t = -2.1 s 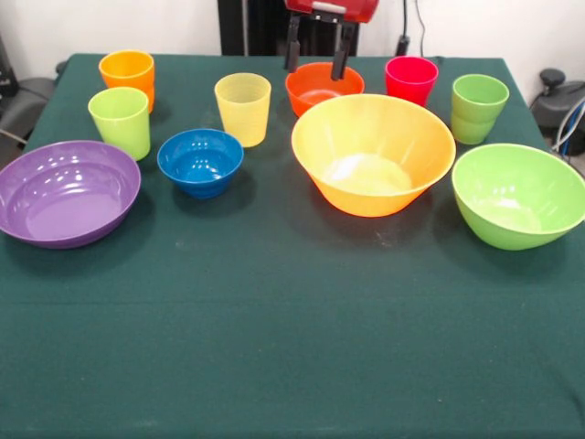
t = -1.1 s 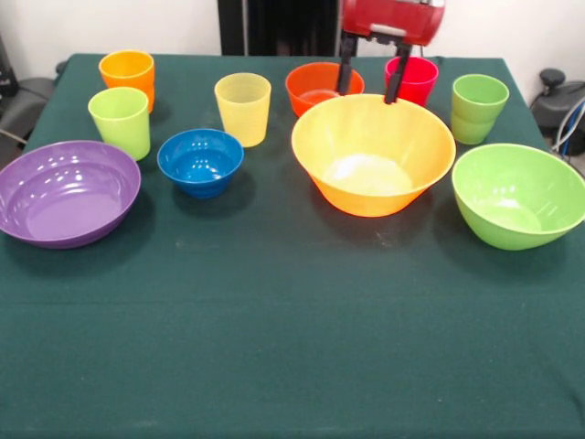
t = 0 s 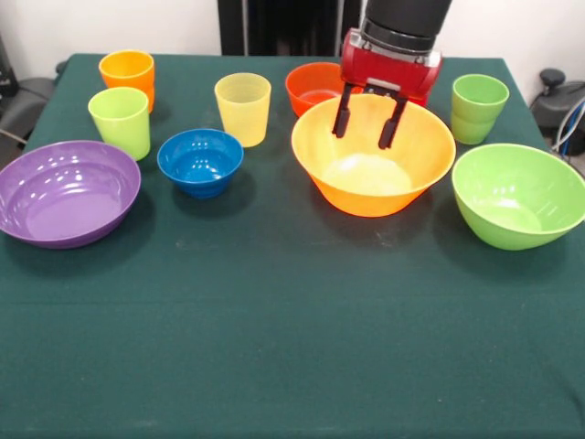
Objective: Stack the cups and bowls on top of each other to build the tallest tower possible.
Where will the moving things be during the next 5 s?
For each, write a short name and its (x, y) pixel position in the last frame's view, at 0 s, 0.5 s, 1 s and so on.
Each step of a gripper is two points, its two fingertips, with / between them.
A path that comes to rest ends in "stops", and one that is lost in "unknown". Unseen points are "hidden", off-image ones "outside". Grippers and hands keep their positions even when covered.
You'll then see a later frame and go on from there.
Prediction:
large orange bowl: (373, 155) (373, 155) (373, 155) (373, 155) (373, 155) (373, 154) (371, 153) (369, 152) (309, 151) (306, 148) (319, 142)
robot gripper: (337, 136)/(384, 148) (352, 140)/(400, 152) (361, 145)/(409, 157) (380, 155)/(428, 168) (402, 167)/(450, 180) (379, 191)/(425, 204) (368, 194)/(414, 208) (360, 194)/(406, 209) (370, 196)/(389, 200) (370, 185)/(388, 190) (378, 162)/(395, 166)

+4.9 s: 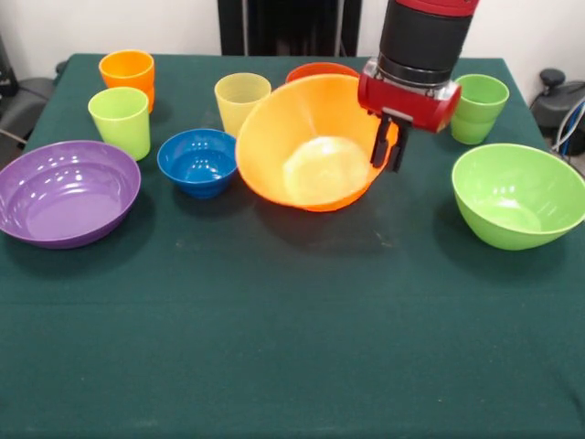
large orange bowl: (317, 143) (346, 132) (403, 117) (482, 114) (502, 121) (477, 157) (466, 168) (454, 174) (441, 190) (452, 198) (473, 195)
green bowl: (519, 196) (519, 196) (525, 199) (551, 214) (559, 228) (569, 250) (569, 252) stops
ridged green cup: (478, 109) (478, 109) (478, 109) hidden hidden hidden hidden hidden (479, 90) stops
robot gripper: (376, 166)/(393, 171) (409, 126)/(425, 130) (461, 95)/(476, 97) (534, 70)/(547, 71) (558, 78)/(571, 77) (535, 110)/(548, 108) (524, 109)/(537, 105) (510, 112)/(522, 106) (478, 133)/(488, 126) (510, 155)/(522, 147) (524, 152)/(535, 143)

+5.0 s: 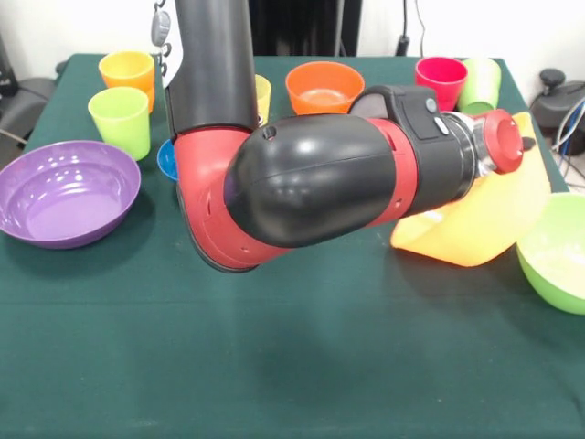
large orange bowl: (473, 195) (475, 195) (466, 198) (452, 192) (443, 166) (447, 135) (492, 104) (552, 100) hidden hidden hidden
robot gripper: (524, 152)/(535, 143) (516, 150)/(526, 140) (501, 147)/(510, 137) (482, 128)/(489, 117) (467, 92)/(473, 79) (461, 54)/(466, 39) (493, 16)/(496, 10) outside outside (583, 14)/(583, 0) (583, 20)/(583, 0)

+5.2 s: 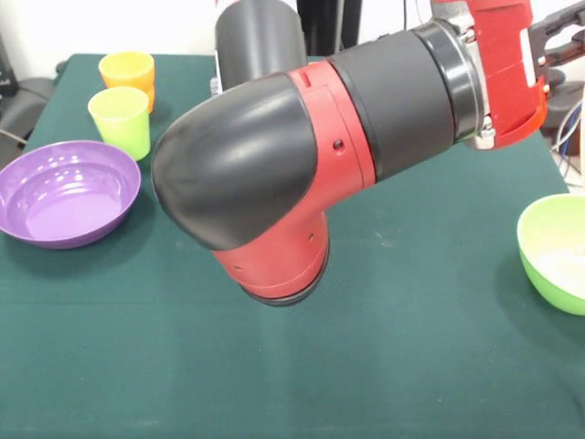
large orange bowl: hidden (576, 172) (545, 190) (488, 185) (475, 180) (480, 177) (497, 175) (519, 177) (527, 188) (520, 192) (487, 202)
robot gripper: (583, 25)/(583, 0) (580, 61)/(580, 40) (539, 105)/(540, 86) (472, 134)/(474, 119) (459, 135)/(461, 120) (460, 133)/(460, 117) (468, 124)/(465, 108) (480, 108)/(474, 91) (486, 101)/(478, 83) (490, 108)/(473, 75) (495, 116)/(466, 65)

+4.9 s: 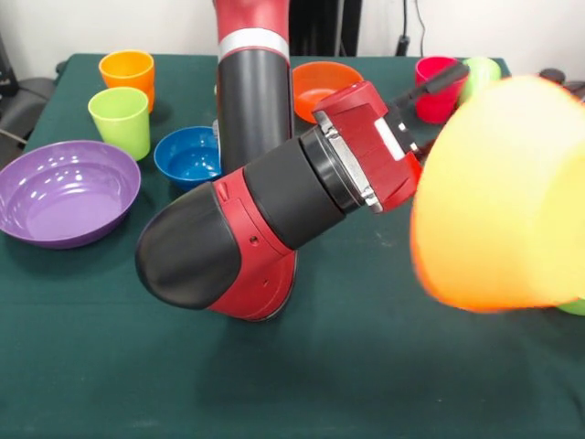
large orange bowl: (512, 194) (388, 234) stops
robot gripper: (495, 116)/(467, 68) (497, 116)/(463, 56) (497, 116)/(463, 56) (504, 156)/(483, 96) (499, 249)/(502, 191) (515, 279)/(525, 218) (516, 316)/(536, 255) (470, 388)/(507, 330) (411, 417)/(456, 366) (376, 366)/(425, 330) (336, 302)/(391, 284)

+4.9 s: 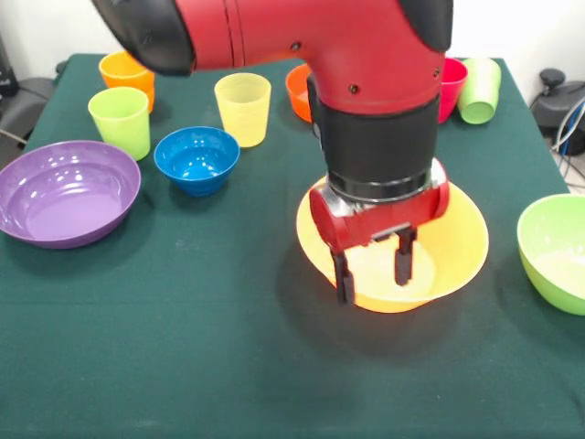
large orange bowl: (392, 237) (391, 240) (383, 257) (380, 272) (388, 294) (395, 302) (401, 290) (412, 257) (419, 246) (434, 253) (472, 270)
robot gripper: (346, 305)/(402, 284) (299, 294)/(353, 280) (268, 283)/(319, 271) (263, 270)/(312, 259) (282, 264)/(331, 253) (297, 263)/(346, 252) (299, 263)/(343, 253) (304, 261)/(332, 254) (313, 257)/(335, 251) (328, 255)/(350, 249) (362, 250)/(381, 245)

